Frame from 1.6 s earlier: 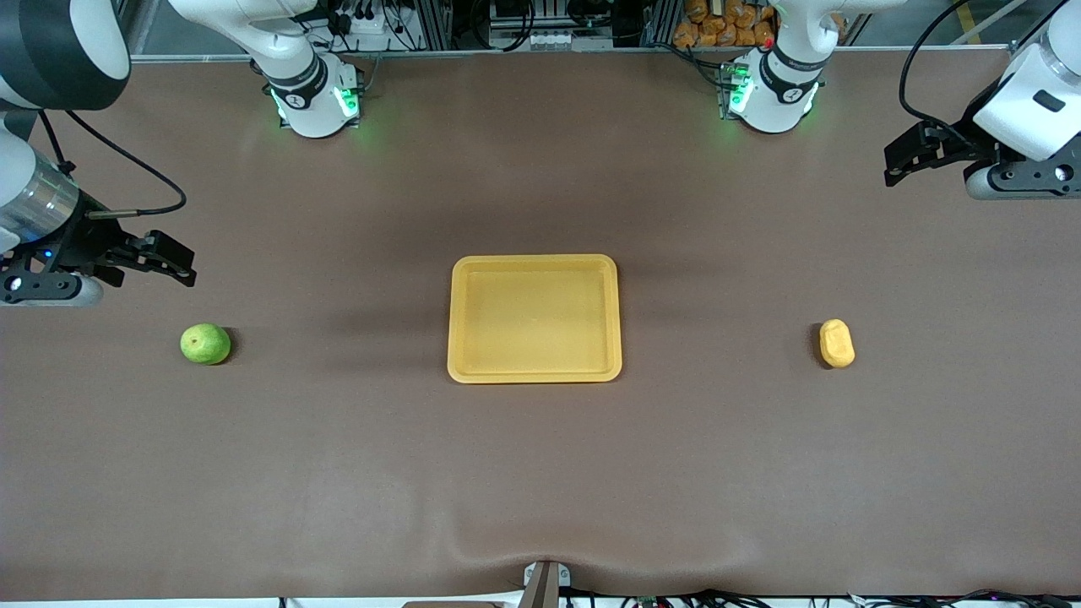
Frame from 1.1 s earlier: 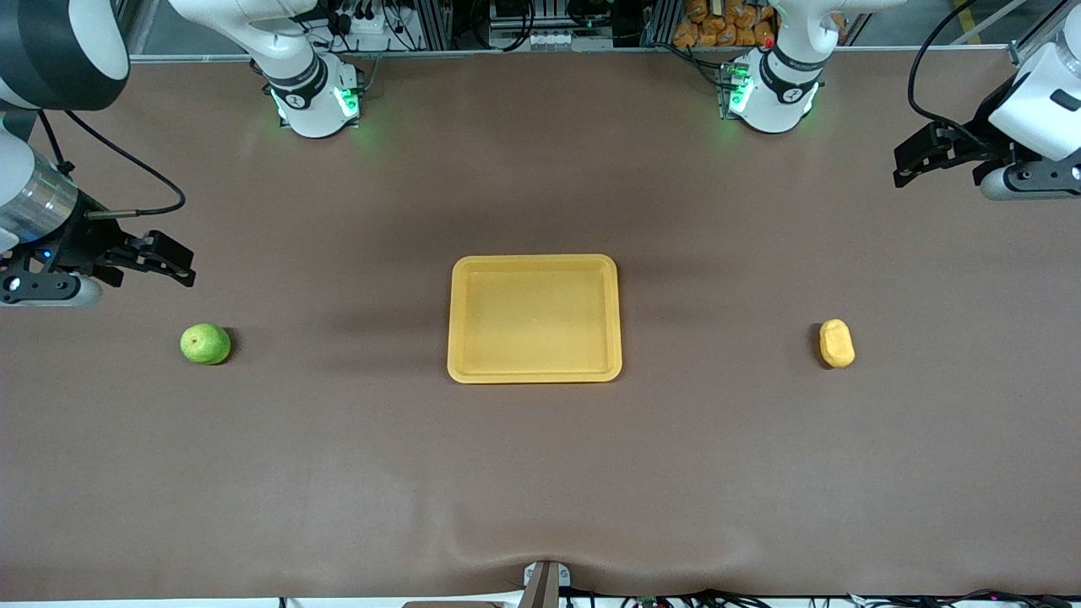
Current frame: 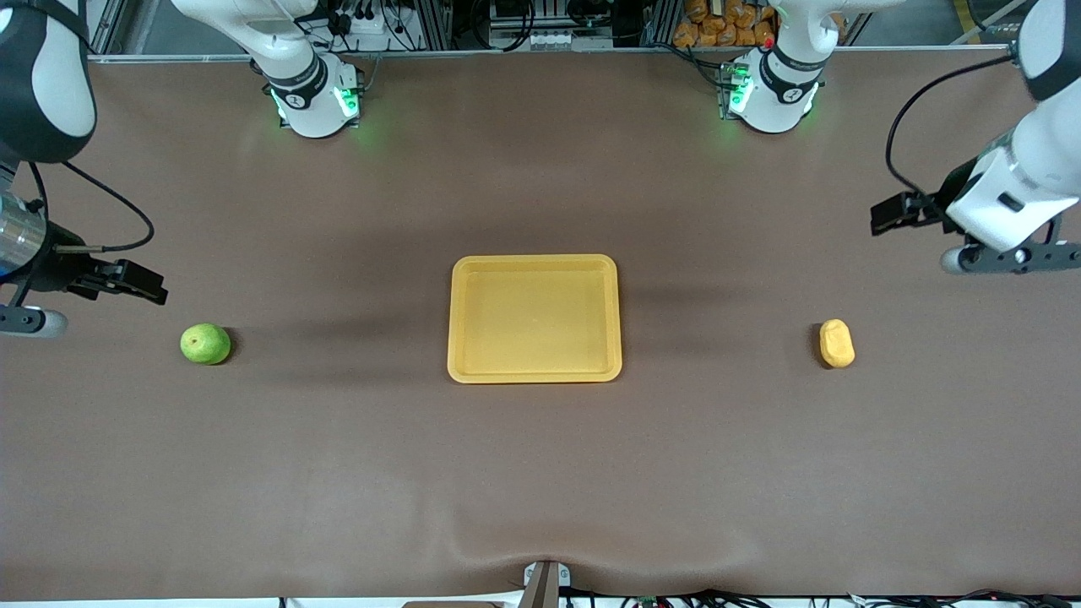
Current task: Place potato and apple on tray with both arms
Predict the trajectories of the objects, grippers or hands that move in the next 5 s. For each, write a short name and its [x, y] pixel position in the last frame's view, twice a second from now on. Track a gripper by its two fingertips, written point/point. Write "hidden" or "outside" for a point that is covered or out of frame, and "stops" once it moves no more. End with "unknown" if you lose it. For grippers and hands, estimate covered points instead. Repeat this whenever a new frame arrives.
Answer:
yellow potato: [836, 343] [836, 343] [836, 343] [836, 343] [836, 343] [836, 343] [836, 343] [835, 343] [818, 338] [800, 333] [789, 329]
robot's left gripper: [881, 234]/[949, 231] [849, 279]/[910, 277] [828, 315]/[885, 314] [808, 330]/[861, 330] [822, 343]/[873, 337] [823, 353]/[871, 347] [821, 352]/[869, 346] [819, 350]/[861, 345] [825, 350]/[852, 347] [812, 344]/[839, 342] [743, 330]/[771, 330]
robot's right gripper: [100, 293]/[163, 297] [112, 315]/[171, 317] [106, 326]/[162, 328] [89, 322]/[139, 329] [85, 323]/[135, 327] [87, 323]/[137, 327] [88, 325]/[138, 329] [88, 327]/[137, 331] [95, 331]/[144, 334] [114, 336]/[161, 340] [155, 344]/[198, 348]

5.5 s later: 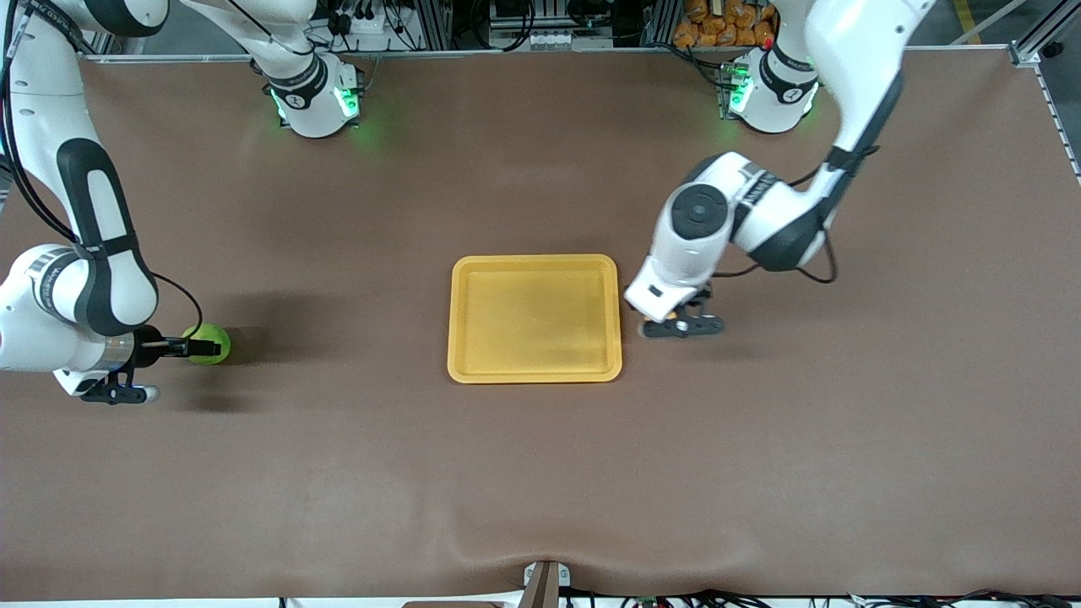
green apple: [206, 345] [206, 345] [203, 364] [251, 387] [309, 394] [369, 367] [428, 340] [474, 320] [482, 317] stops
robot's left gripper: [649, 314]/[676, 312] [590, 315]/[616, 311] [576, 321]/[602, 317] [578, 326]/[603, 322] [581, 328]/[609, 324] [583, 341]/[629, 332] [643, 352]/[693, 340] [700, 347]/[753, 331] [782, 329]/[843, 319] [803, 316]/[865, 306] [869, 294]/[936, 287]
robot's right gripper: [176, 348]/[216, 349] [180, 342]/[219, 342] [180, 363]/[215, 357] [211, 411]/[245, 381] [284, 419]/[303, 377] [358, 396]/[359, 353] [449, 355]/[443, 315] [473, 331]/[471, 294] [481, 331]/[478, 295] [480, 335]/[476, 293] [432, 335]/[434, 288]

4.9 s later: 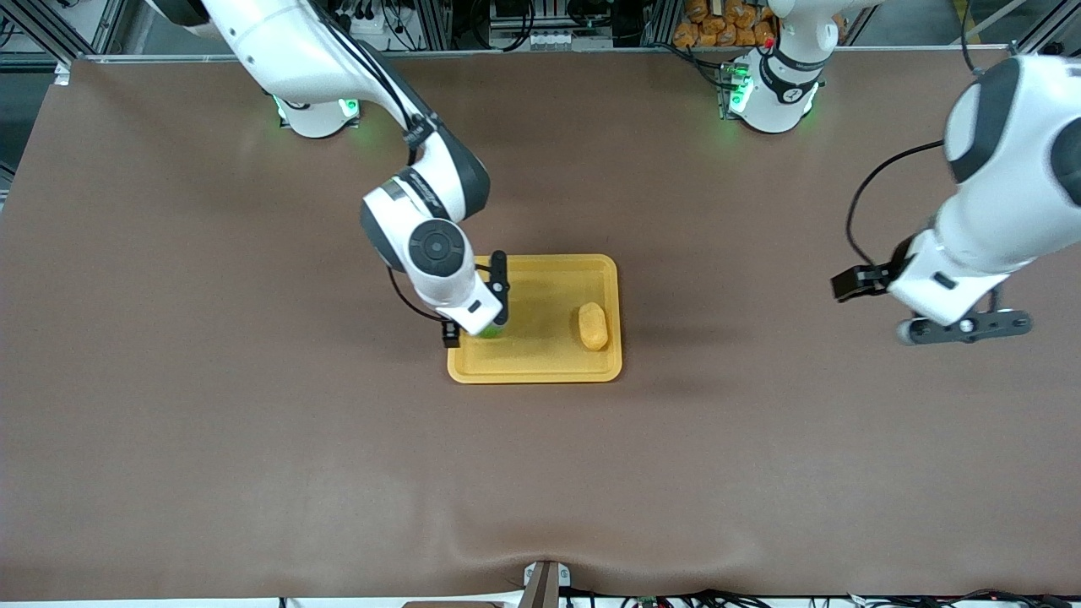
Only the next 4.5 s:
robot's left gripper: [849, 300]/[915, 293] [882, 282]/[952, 275] [888, 272]/[960, 266] [890, 269]/[963, 263] [903, 234]/[980, 229] [926, 211]/[1003, 209] [911, 177]/[987, 175] stops
robot's right gripper: [451, 333]/[451, 287] [352, 351]/[366, 300] [231, 352]/[260, 300] [114, 292]/[171, 251] [56, 212]/[131, 193] [66, 182]/[136, 177] [43, 173]/[111, 172] [39, 179]/[106, 179] [41, 195]/[108, 196] [45, 200]/[110, 201]

